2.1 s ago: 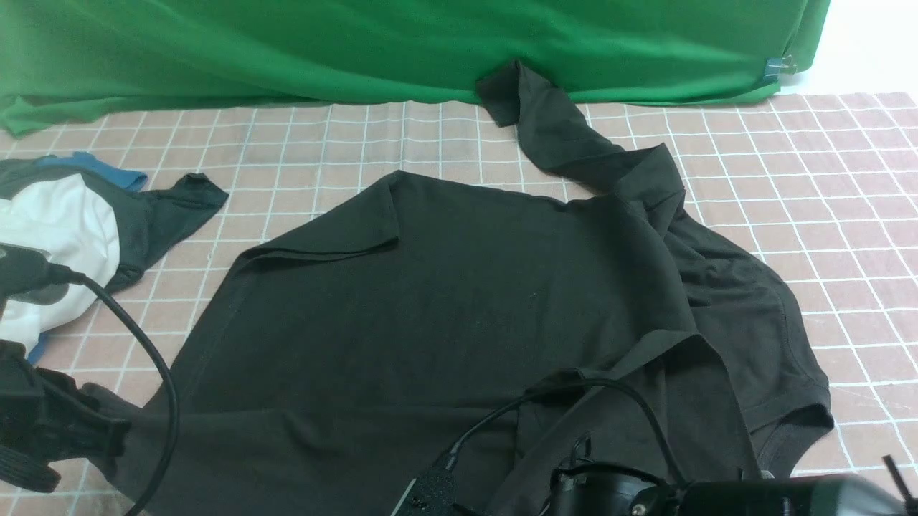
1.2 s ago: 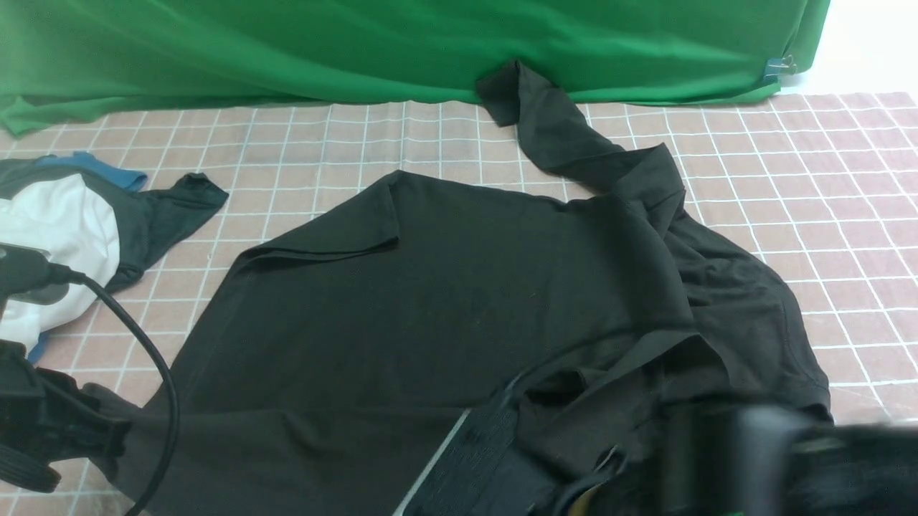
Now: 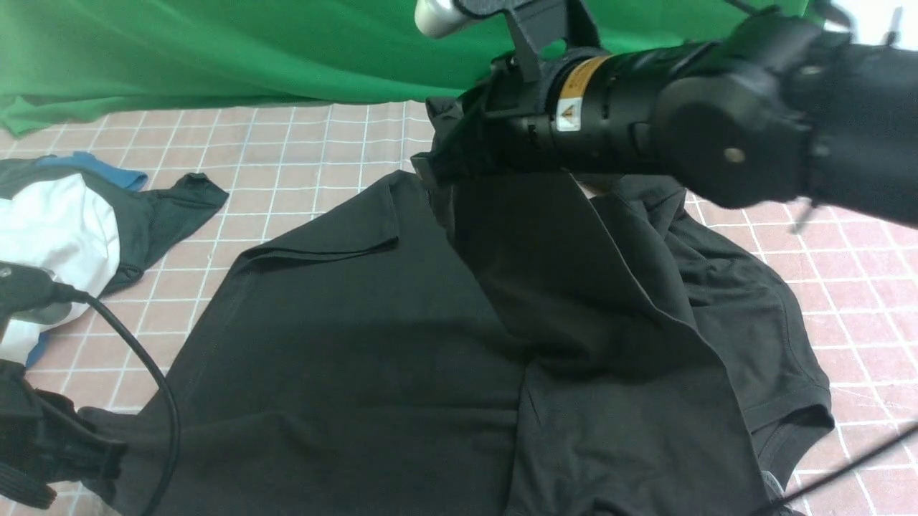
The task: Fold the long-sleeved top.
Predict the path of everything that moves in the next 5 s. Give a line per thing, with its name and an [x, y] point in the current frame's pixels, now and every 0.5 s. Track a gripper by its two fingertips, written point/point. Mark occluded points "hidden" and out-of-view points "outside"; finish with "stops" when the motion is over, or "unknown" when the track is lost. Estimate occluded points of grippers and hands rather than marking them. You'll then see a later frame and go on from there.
dark grey long-sleeved top: [492, 335] [488, 335] [488, 344] [489, 344] [489, 344] [489, 345] [497, 355] [505, 364] stops
robot's left gripper: [70, 435]/[75, 436] [35, 484]/[41, 486] [37, 466]/[43, 468] [52, 445]/[57, 446] [62, 443]/[67, 444] [67, 440]/[73, 441] [57, 476]/[62, 477] [50, 494]/[55, 495] [53, 478]/[59, 480] [67, 452]/[72, 453] [68, 443]/[74, 444]
robot's right gripper: [447, 126]/[453, 124] [438, 102]/[443, 99] [499, 123]/[555, 99] [490, 451]/[549, 420] [499, 514]/[548, 487] outside outside outside [654, 374]/[722, 343] [771, 307]/[832, 310] [754, 314]/[771, 312]

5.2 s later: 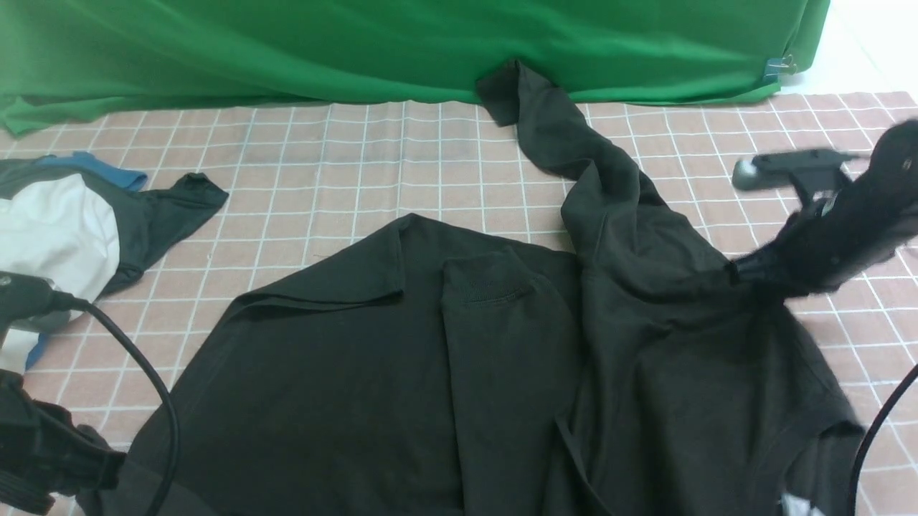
dark grey long-sleeved top: [509, 364] [534, 356] [536, 358] [536, 358] [536, 358] [539, 359] [544, 360] stops
robot's left gripper: [65, 448]/[70, 449] [66, 440]/[71, 441] [72, 466]/[77, 467] [90, 448]/[95, 449] [94, 438]/[99, 439] [88, 460]/[93, 461] [57, 502]/[62, 503] outside [48, 486]/[53, 488] stops
robot's right gripper: [762, 295]/[767, 294] [791, 170]/[796, 169] [799, 166]/[863, 160] outside/[836, 480] outside outside outside outside outside outside outside

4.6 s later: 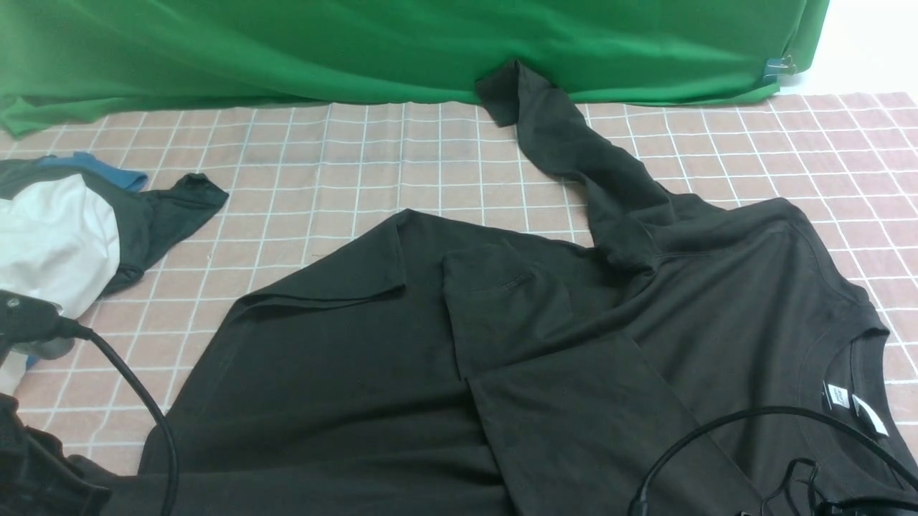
dark grey long-sleeved top: [544, 360] [548, 364] [548, 364] [548, 364] [548, 364] [548, 364] [541, 358] [535, 359] [530, 360] stops
robot's left gripper: [51, 482]/[56, 484] [52, 492]/[57, 494] outside [49, 502]/[54, 504] [53, 495]/[58, 496] [52, 493]/[57, 494] [52, 492]/[57, 494] [53, 491]/[58, 492] [50, 501]/[55, 502] [16, 508]/[22, 510] outside
robot's right gripper: outside outside outside [408, 306]/[438, 285] [370, 269]/[419, 262] [354, 289]/[385, 282] [328, 162]/[333, 162] [306, 140]/[366, 134] [437, 176]/[441, 175] [721, 179]/[737, 172] [789, 223]/[837, 224]

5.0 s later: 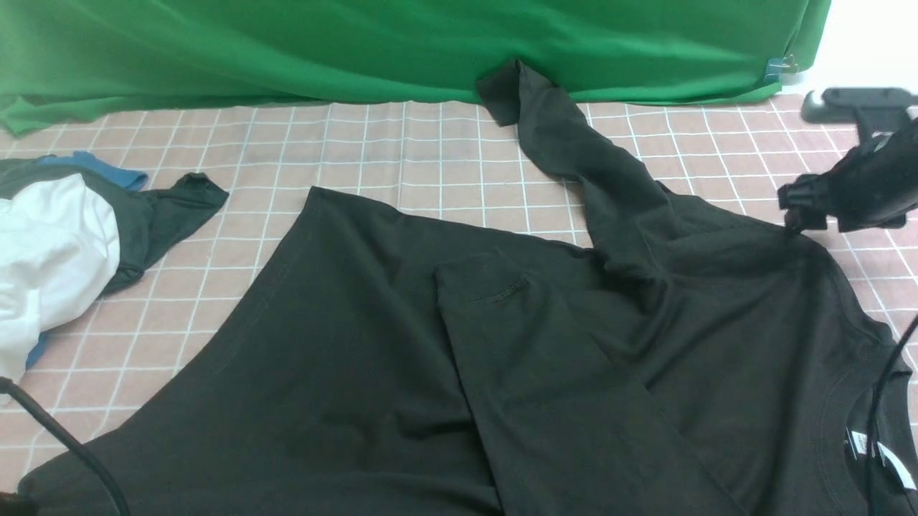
robot's right gripper: [789, 223]/[837, 224] [786, 229]/[825, 229] [721, 229]/[764, 222] [720, 228]/[763, 217] [745, 224]/[785, 218] [804, 227]/[808, 227] [772, 206]/[824, 207] [618, 119]/[665, 111] [621, 142]/[637, 139] [665, 93]/[670, 92] [697, 268]/[720, 265]

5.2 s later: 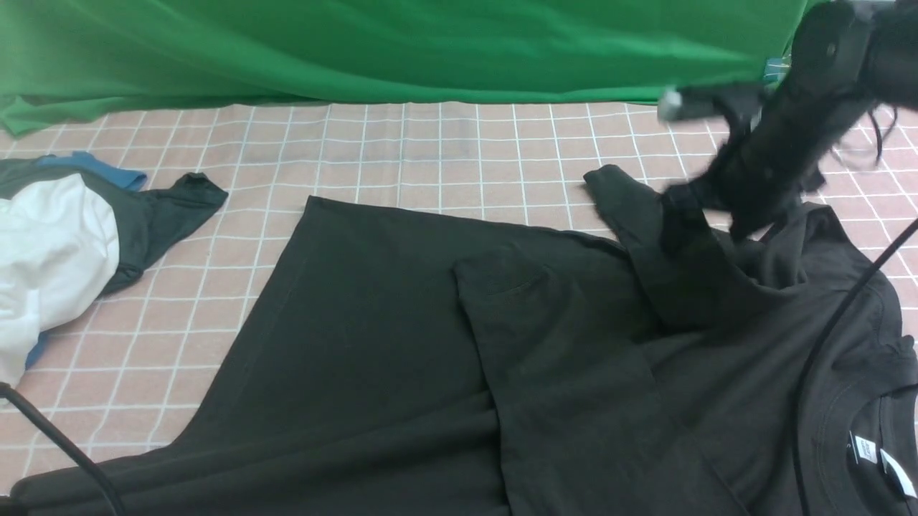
robot's left gripper: outside outside outside outside outside outside outside [21, 514]/[27, 515] [28, 510]/[33, 512] stops
robot's right gripper: [672, 253]/[733, 245] [624, 168]/[671, 163] [634, 186]/[643, 185] [693, 5]/[702, 4] [642, 142]/[652, 141] [573, 439]/[616, 416] [610, 360]/[657, 333] [560, 449]/[570, 441] [615, 497]/[622, 490] outside [680, 316]/[705, 304]

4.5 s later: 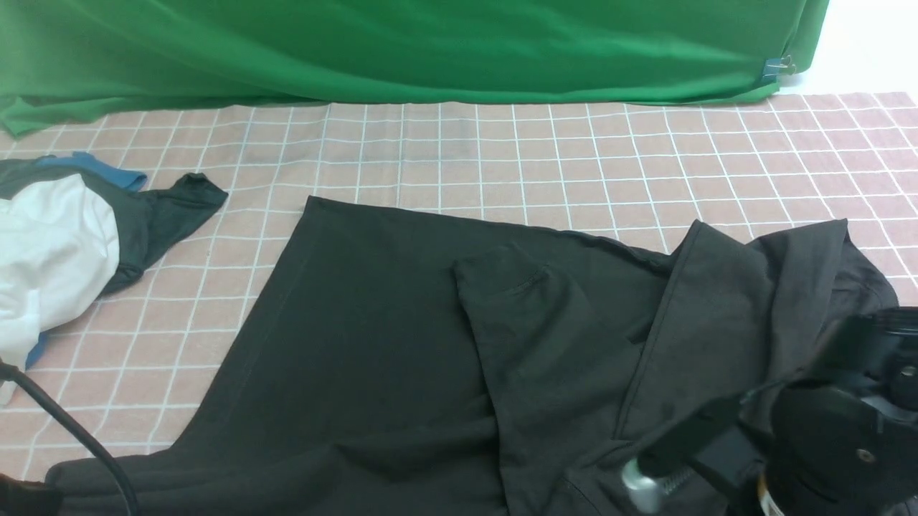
robot's right gripper: outside [680, 316]/[705, 304] [837, 204]/[879, 216] [805, 243]/[849, 256] [808, 221]/[832, 227] [860, 217]/[864, 218] [837, 254]/[894, 270] [627, 409]/[672, 380] outside/[588, 497] outside/[607, 492] outside/[609, 494]

